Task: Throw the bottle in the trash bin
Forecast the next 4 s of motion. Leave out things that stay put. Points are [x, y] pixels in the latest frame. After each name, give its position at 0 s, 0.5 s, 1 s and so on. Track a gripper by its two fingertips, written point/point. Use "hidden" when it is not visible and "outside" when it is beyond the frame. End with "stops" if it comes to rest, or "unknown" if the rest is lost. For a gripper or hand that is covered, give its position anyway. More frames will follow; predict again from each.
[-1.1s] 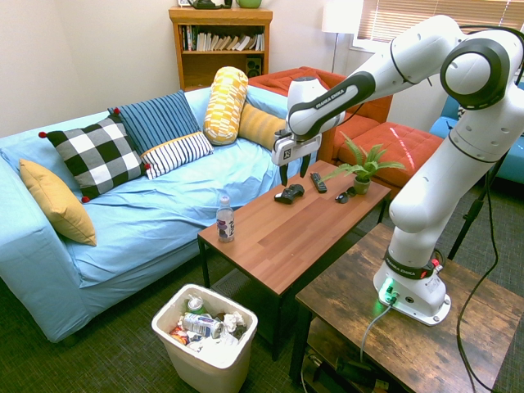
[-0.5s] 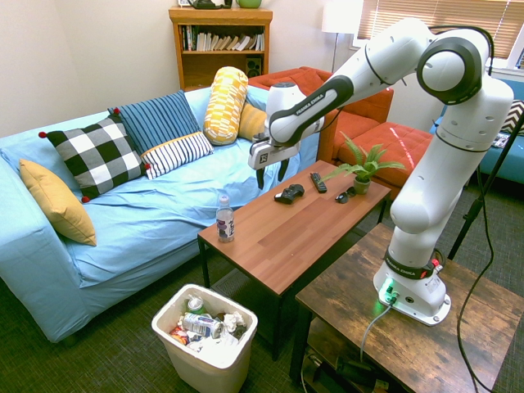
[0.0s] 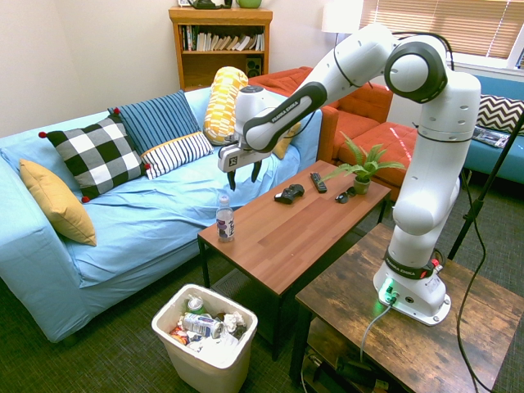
clear plastic bottle: [225, 220] [225, 220] [225, 220] [225, 220] [225, 218] [218, 224] [205, 259] [213, 281] [202, 294]
robot gripper: [233, 191]/[253, 182] [218, 204]/[238, 196] [217, 209]/[236, 201] [218, 208]/[234, 202] [221, 206]/[231, 202] [212, 214]/[222, 209] [198, 249]/[208, 241] [203, 274]/[213, 258] [201, 277]/[214, 258]

